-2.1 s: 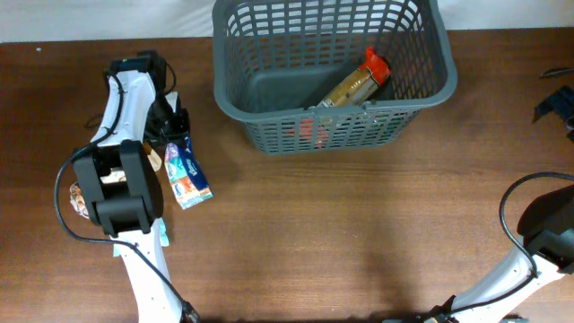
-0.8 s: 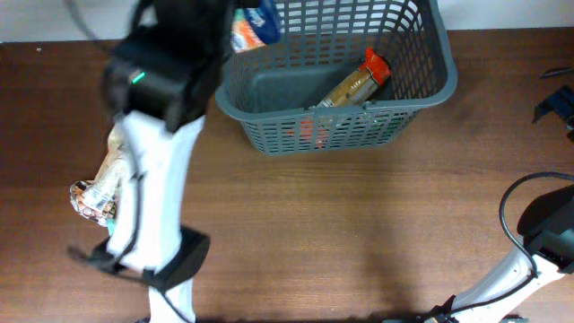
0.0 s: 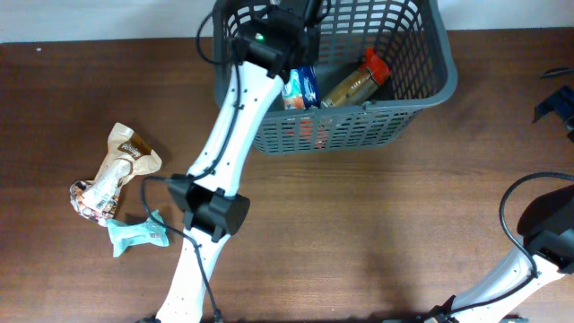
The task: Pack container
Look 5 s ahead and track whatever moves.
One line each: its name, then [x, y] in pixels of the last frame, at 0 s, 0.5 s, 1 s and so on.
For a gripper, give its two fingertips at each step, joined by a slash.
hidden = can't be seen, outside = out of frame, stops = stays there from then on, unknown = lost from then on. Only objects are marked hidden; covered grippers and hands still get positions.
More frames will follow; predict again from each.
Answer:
robot's left gripper: [294, 42]/[300, 43] [282, 51]/[318, 54] [251, 29]/[303, 31] [67, 48]/[139, 18] [59, 101]/[86, 47] [108, 152]/[112, 105] [113, 187]/[93, 153] [112, 183]/[88, 150] [123, 191]/[98, 163] [130, 199]/[106, 173] [120, 191]/[120, 191]

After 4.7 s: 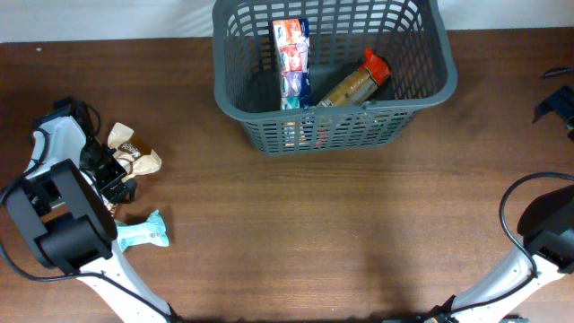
beige and brown snack pouch: [114, 174] [122, 179] [112, 151] [126, 9] [222, 22] [311, 42] [357, 83] stops
robot's left gripper: [130, 199]/[107, 173] [124, 192]/[124, 192] [110, 147]/[110, 147] outside outside [314, 4]/[323, 4] [317, 17]/[350, 16] [175, 37]/[213, 14] [81, 146]/[112, 93] [114, 202]/[121, 153] [146, 245]/[149, 203]

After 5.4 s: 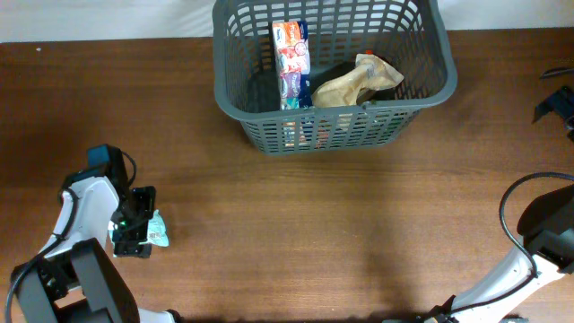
small teal packet: [138, 233] [139, 233] [136, 232] [108, 66] [159, 37] [230, 51] [301, 65] [326, 69] [331, 70] stops
robot's left gripper: [147, 254]/[150, 213] [143, 246]/[145, 224] [142, 231]/[142, 230] [101, 80]/[101, 79] outside [321, 26]/[322, 26] [313, 50]/[322, 51] [285, 53]/[330, 58] [196, 81]/[255, 84] [90, 219]/[162, 220] outside

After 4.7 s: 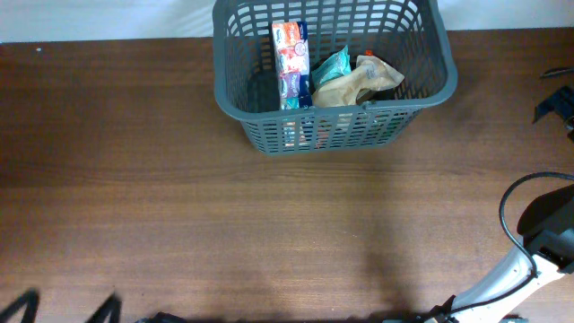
robot's left gripper: [48, 285]/[121, 288] outside [86, 285]/[151, 295] [132, 216]/[195, 231] [132, 191]/[193, 199] [133, 187]/[191, 190] [148, 194]/[200, 198] [151, 197]/[201, 202] stops
robot's right gripper: [538, 124]/outside [538, 124]/outside [538, 124]/outside [538, 124]/outside [538, 124]/outside [538, 124]/outside [538, 124]/outside [538, 124]/outside [538, 124]/outside [538, 124]/outside [540, 112]/outside

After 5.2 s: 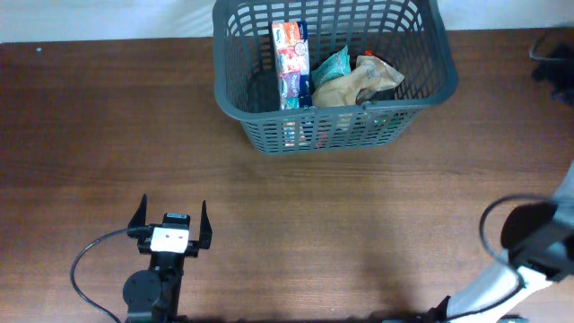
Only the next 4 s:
robot's right gripper: [547, 77]/outside [571, 20]/outside [491, 140]/[558, 151] [449, 174]/[509, 173] [429, 183]/[484, 180] [413, 188]/[462, 186] [407, 194]/[453, 192] stops

